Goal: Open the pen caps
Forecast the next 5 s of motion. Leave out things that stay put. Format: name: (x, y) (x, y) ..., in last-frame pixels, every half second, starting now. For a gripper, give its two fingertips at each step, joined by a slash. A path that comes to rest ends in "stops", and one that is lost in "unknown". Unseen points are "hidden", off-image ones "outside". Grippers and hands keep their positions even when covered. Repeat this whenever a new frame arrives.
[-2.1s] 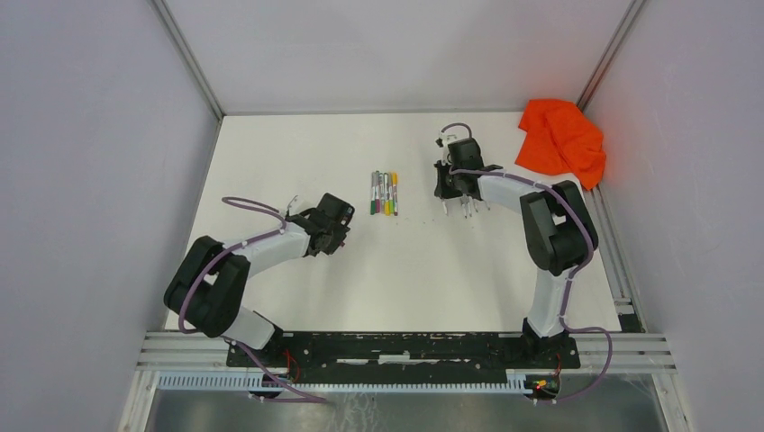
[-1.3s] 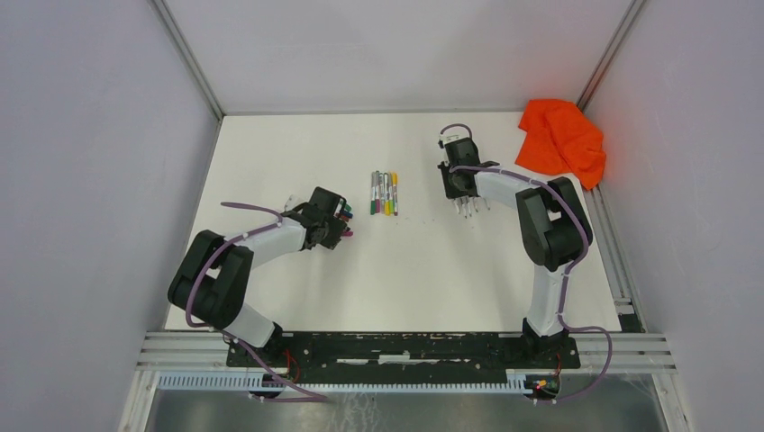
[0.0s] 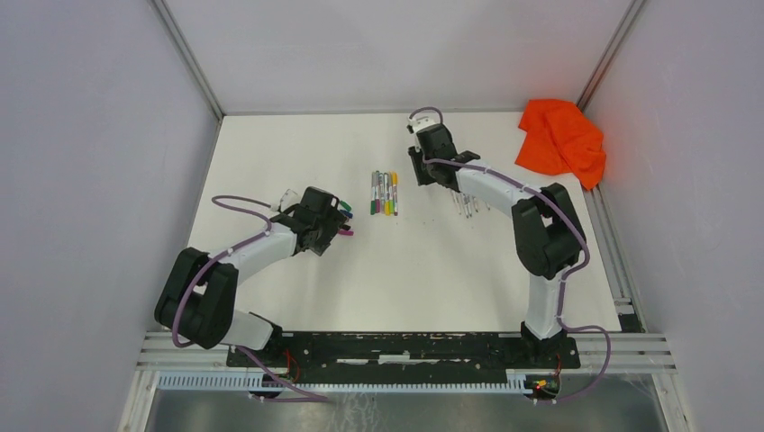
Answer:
orange pen cap: (394, 178) hidden hidden hidden hidden hidden (402, 202) (383, 207) (376, 209) (379, 208) (384, 207)
white pen body with red end: (395, 198) (395, 198) (395, 198) (396, 198) (404, 197) (412, 202) (415, 221) (399, 226) stops
robot's left gripper: (328, 241)/(343, 220) (327, 239)/(343, 220) (327, 238)/(343, 220) (327, 238)/(343, 220) (327, 238)/(343, 220) (330, 236)/(349, 213) (353, 221)/(371, 198) (367, 214)/(381, 195) (376, 207)/(380, 201) (379, 203)/(380, 202) (384, 199)/(385, 198)
robot's right gripper: (420, 176)/(427, 173) (399, 185)/(407, 183) (394, 190)/(402, 187) (394, 192)/(402, 190) (401, 193)/(408, 190) (413, 197)/(413, 197) (415, 218)/(415, 218) (391, 221)/(391, 221) (387, 220)/(387, 220) (384, 222)/(388, 219) (386, 226)/(386, 226)

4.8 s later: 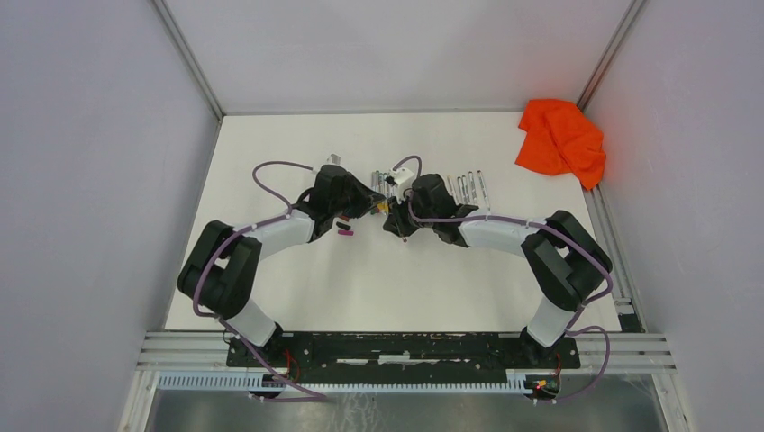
orange pen cap: (382, 206) (387, 208) (393, 219) (375, 203) (365, 201) (356, 199) (347, 198) stops
white pen body with red end: (395, 227) (400, 228) (406, 236) (416, 248) (423, 237) (430, 226) (437, 216) (445, 207) (448, 204) stops
robot's left gripper: (383, 199)/(384, 198) (388, 197)/(388, 197) (394, 210)/(395, 210) (374, 194)/(375, 193) (353, 197)/(353, 196) (349, 193)/(350, 192) (345, 197)/(346, 197) (344, 202)/(344, 201) stops
robot's right gripper: (384, 227)/(387, 225) (390, 227)/(390, 226) (400, 238)/(401, 237) (419, 258)/(420, 257) (430, 230)/(431, 229) (427, 219)/(429, 218) (435, 215)/(436, 214) (442, 205)/(444, 204) (445, 200)/(450, 198) (447, 195)/(453, 194) (451, 194)/(457, 193)

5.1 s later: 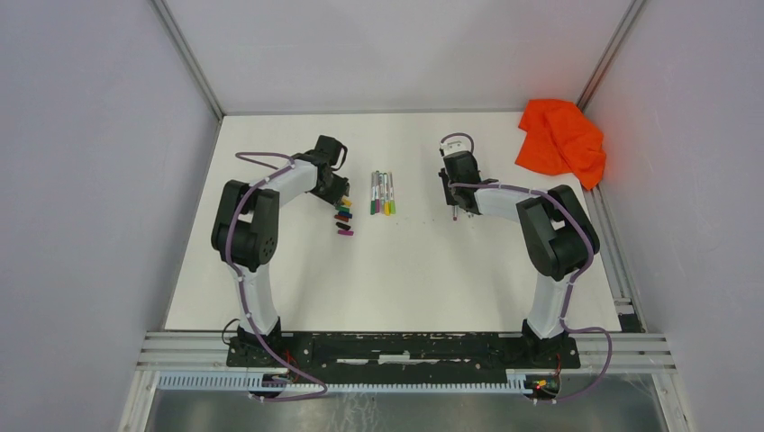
lime green pen cap: (393, 208) (393, 208) (393, 208) (393, 208) (393, 208) (395, 207) (405, 207) (421, 221) (425, 231) (416, 235) (412, 233)
white pen body with orange end: (390, 189) (390, 189) (390, 189) (390, 189) (390, 189) (391, 188) (396, 189) (412, 202) (415, 210) (408, 211) (404, 206)
robot's left gripper: (342, 203)/(345, 196) (340, 195)/(344, 189) (339, 182)/(342, 177) (341, 181)/(345, 177) (338, 184)/(342, 180) (337, 182)/(340, 179) (335, 190)/(348, 177) (350, 196)/(367, 181) (372, 207)/(388, 197) (394, 220)/(407, 216) (406, 229)/(417, 228)
robot's right gripper: (453, 194)/(458, 193) (448, 193)/(454, 191) (417, 172)/(424, 169) (392, 176)/(399, 173) (388, 181)/(394, 178) (390, 184)/(396, 181) (394, 183)/(395, 183) (409, 198)/(409, 198) (412, 203)/(412, 203) (406, 204)/(406, 204) (402, 199)/(402, 199)

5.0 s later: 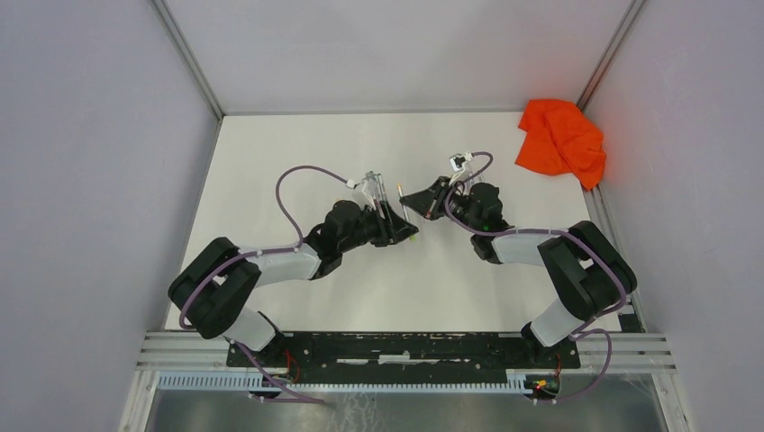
lime green pen cap: (412, 233) hidden hidden hidden hidden hidden (412, 252) hidden hidden hidden hidden
white pen body with orange end: (403, 205) (405, 203) (406, 207) (406, 212) (407, 205) (408, 190) (409, 175) (415, 167) (424, 165) (433, 179) (438, 194)
robot's left gripper: (407, 230)/(418, 229) (416, 234)/(419, 234) (415, 236)/(415, 236) (412, 243)/(412, 244) (409, 246)/(409, 246) (405, 242)/(406, 242) (410, 240)/(410, 240) (412, 247)/(412, 247) (390, 247)/(390, 247) (364, 210)/(365, 210) (347, 193)/(347, 193)
robot's right gripper: (402, 199)/(402, 199) (403, 199)/(403, 199) (404, 200)/(405, 199) (404, 207)/(405, 206) (405, 208)/(405, 208) (402, 202)/(402, 202) (403, 190)/(403, 190) (411, 158)/(411, 158) (426, 154)/(426, 154) (434, 171)/(434, 171) (437, 184)/(437, 184)

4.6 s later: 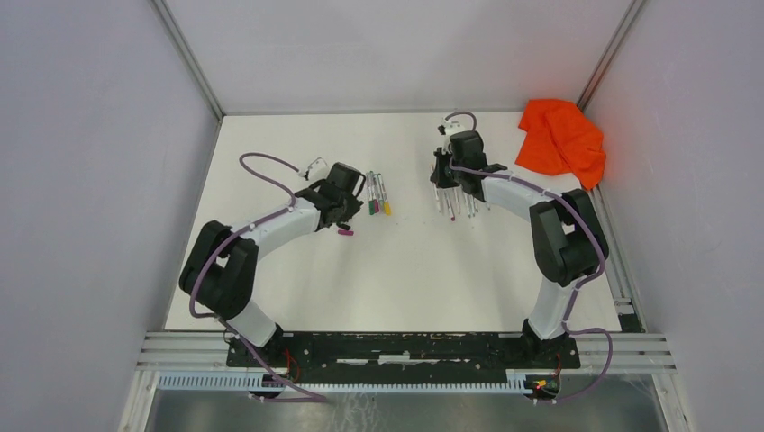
white pen body with orange end: (436, 186) (439, 197) (441, 202) stops
robot's left gripper: (353, 208)/(354, 207) (349, 187)/(349, 187) (347, 197)/(347, 197) (348, 201)/(348, 200) (346, 203)/(349, 198) (346, 203)/(349, 198) (349, 196)/(351, 190) (351, 184)/(354, 177) (345, 193)/(356, 175) stops
robot's right gripper: (435, 177)/(435, 177) (437, 187)/(437, 187) (438, 192)/(438, 192) (440, 193)/(441, 193) (443, 192)/(446, 191) (443, 186)/(449, 185) (419, 169)/(427, 166) (390, 176)/(398, 173) (382, 179)/(389, 176) (381, 185)/(388, 181) (384, 185)/(391, 182)

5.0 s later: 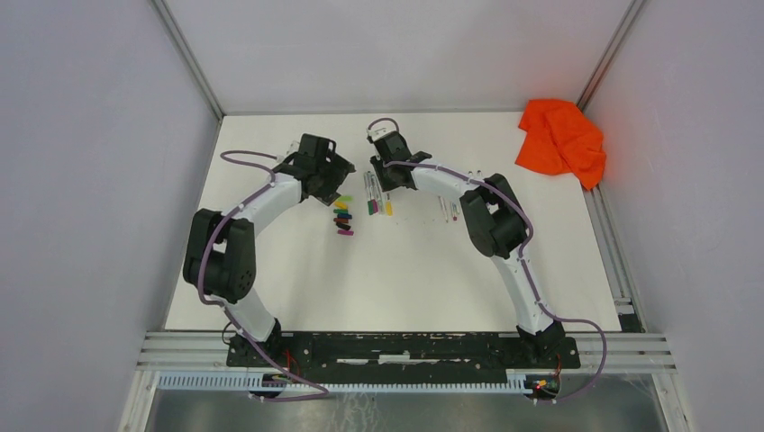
yellow pen cap: (389, 209) (402, 208) (422, 231) (416, 223) (410, 218) (410, 218) hidden hidden hidden (411, 226) hidden
white pen body with dark end: (386, 189) (393, 190) (409, 211) (405, 198) (400, 191) (403, 191) (408, 193) (407, 199) (407, 201) (414, 196) (419, 176)
robot's left gripper: (339, 193)/(352, 171) (337, 199)/(352, 177) (367, 207)/(385, 194) (391, 217)/(404, 211) (408, 215)/(416, 212) (415, 216)/(417, 216) (416, 221)/(418, 221) (409, 229)/(412, 229) (403, 231)/(406, 231) (411, 228)/(413, 228) (402, 236)/(405, 236)
robot's right gripper: (384, 185)/(391, 182) (393, 186)/(393, 186) (408, 205)/(408, 205) (405, 191)/(405, 191) (399, 183)/(399, 183) (402, 184)/(402, 184) (406, 189)/(408, 189) (406, 196)/(408, 196) (405, 198)/(406, 197) (414, 189)/(414, 190) (424, 165)/(425, 165)

